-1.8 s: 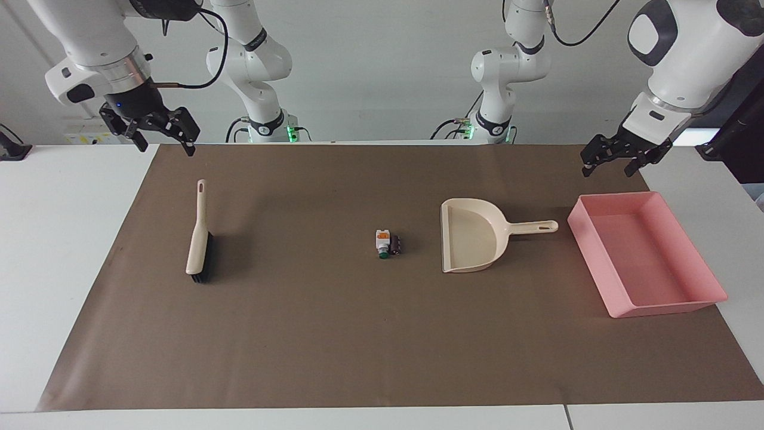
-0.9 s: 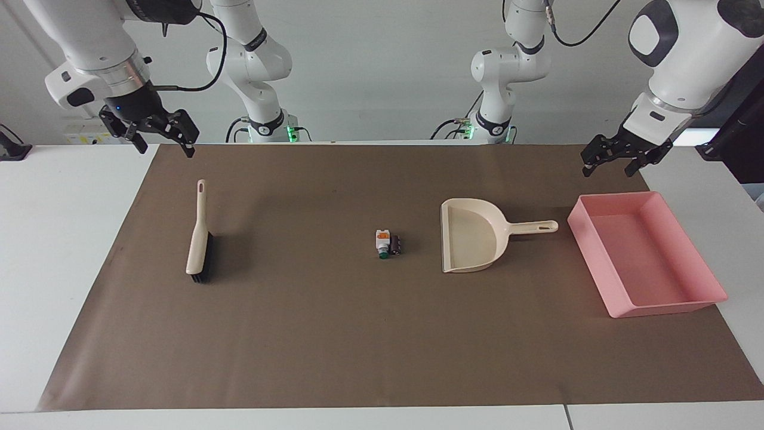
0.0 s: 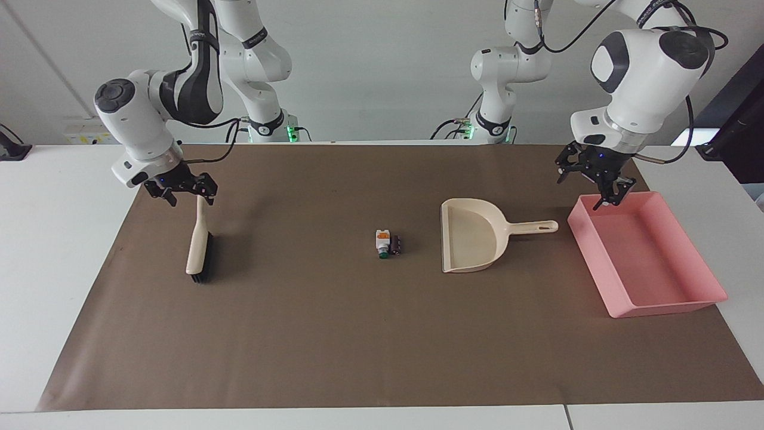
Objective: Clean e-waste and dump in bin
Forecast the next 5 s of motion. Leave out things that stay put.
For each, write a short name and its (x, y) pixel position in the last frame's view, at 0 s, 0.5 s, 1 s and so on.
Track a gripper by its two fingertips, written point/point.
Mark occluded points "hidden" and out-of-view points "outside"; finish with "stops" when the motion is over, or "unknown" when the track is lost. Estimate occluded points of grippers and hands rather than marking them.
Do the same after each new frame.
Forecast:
beige hand brush with black bristles: (199, 239) (199, 239) (199, 239) (199, 239) (208, 241) (242, 240) (295, 232) (334, 225) (359, 227) (396, 227) (431, 217)
beige dustpan: (482, 234) (482, 234) (482, 234) (482, 234) (482, 234) (482, 235) (477, 235) (468, 235) (462, 240) stops
grey and green push-button switch: (383, 244) (383, 244) (383, 244) (383, 244) (383, 244) (383, 244) (383, 244) (383, 244) (388, 244) (410, 240) (446, 229)
small dark electronic component: (395, 245) (395, 245) (395, 245) (395, 245) (395, 245) (395, 245) (395, 245) (395, 245) (401, 245) (423, 246) (466, 248)
robot's left gripper: (565, 181)/(599, 205) (543, 197)/(560, 225) (530, 210)/(539, 238) (523, 219)/(530, 247) (519, 219)/(527, 245) (517, 228)/(520, 238) (521, 223)/(524, 232) (504, 222)/(507, 232) (495, 227)/(499, 237) stops
robot's right gripper: (175, 204)/(209, 203) (182, 207)/(214, 205) (185, 208)/(214, 207) (195, 209)/(210, 209) (198, 208)/(208, 208) (242, 206)/(252, 206) (299, 197)/(309, 197) (326, 192)/(335, 192) (348, 197)/(356, 196) (385, 200)/(393, 200) (424, 186)/(432, 184)

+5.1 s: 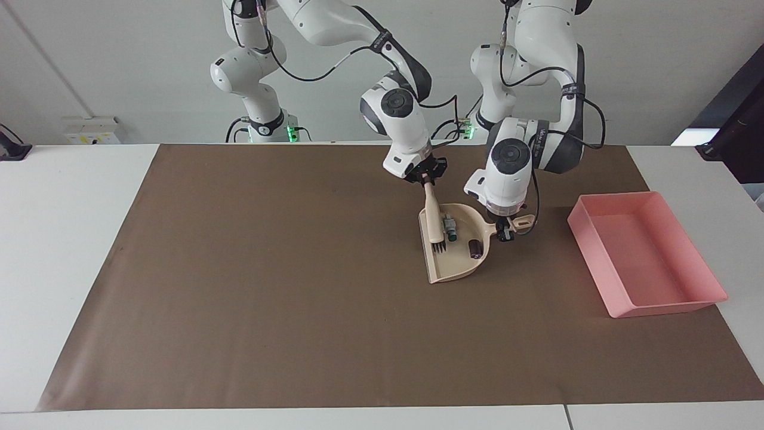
beige hand brush with black bristles: (434, 216) (434, 215) (395, 197) (309, 215) (215, 240) (205, 242) (198, 241) stops
beige dustpan: (461, 240) (467, 241) (482, 237) (542, 217) (622, 209) (669, 220) (673, 228) (678, 227) (666, 208) (578, 216) (508, 231)
grey and green push-button switch: (450, 227) (457, 229) (470, 222) (527, 203) (603, 193) (646, 204) (631, 220) (614, 233) (605, 238) stops
small dark electronic component: (475, 248) (448, 250) (465, 245) (520, 224) (617, 215) (686, 215) hidden hidden hidden hidden hidden
robot's left gripper: (498, 227)/(502, 236) (504, 229)/(507, 239) (521, 228)/(524, 238) (585, 205)/(589, 216) (668, 187)/(676, 197) (721, 196)/(730, 206) (735, 205)/(743, 216) (731, 203)/(738, 214) (737, 172)/(745, 183) (624, 200)/(628, 212) (540, 223)/(541, 233)
robot's right gripper: (425, 186)/(433, 184) (426, 185)/(434, 184) (385, 166)/(394, 165) (307, 180)/(317, 180) (218, 202)/(228, 202) (208, 206)/(217, 206) (198, 208)/(207, 208) (195, 209)/(204, 209) (194, 208)/(205, 209) (176, 203)/(210, 202) (174, 201)/(211, 200)

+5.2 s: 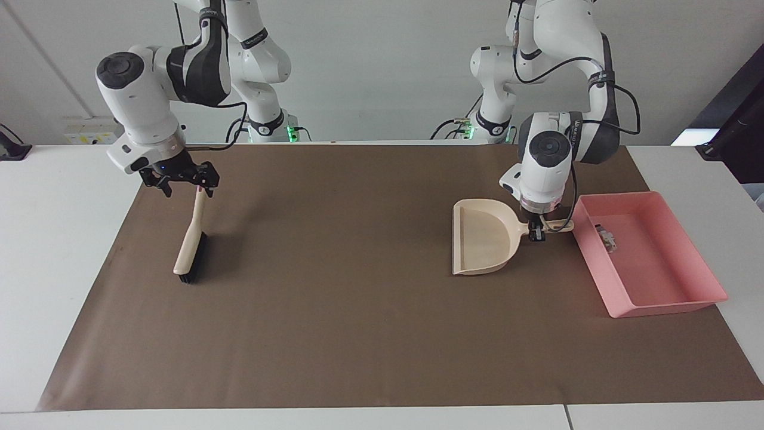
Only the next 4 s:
robot's left gripper: (533, 227)/(535, 237) (520, 233)/(521, 243) (527, 214)/(539, 242) (555, 198)/(585, 219) (563, 198)/(599, 205) (598, 184)/(635, 183) (590, 170)/(628, 166) stops
robot's right gripper: (170, 195)/(209, 195) (144, 146)/(189, 149) (134, 151)/(180, 154) (140, 146)/(184, 151) (150, 145)/(193, 150) (147, 144)/(191, 149) (150, 147)/(194, 151) stops

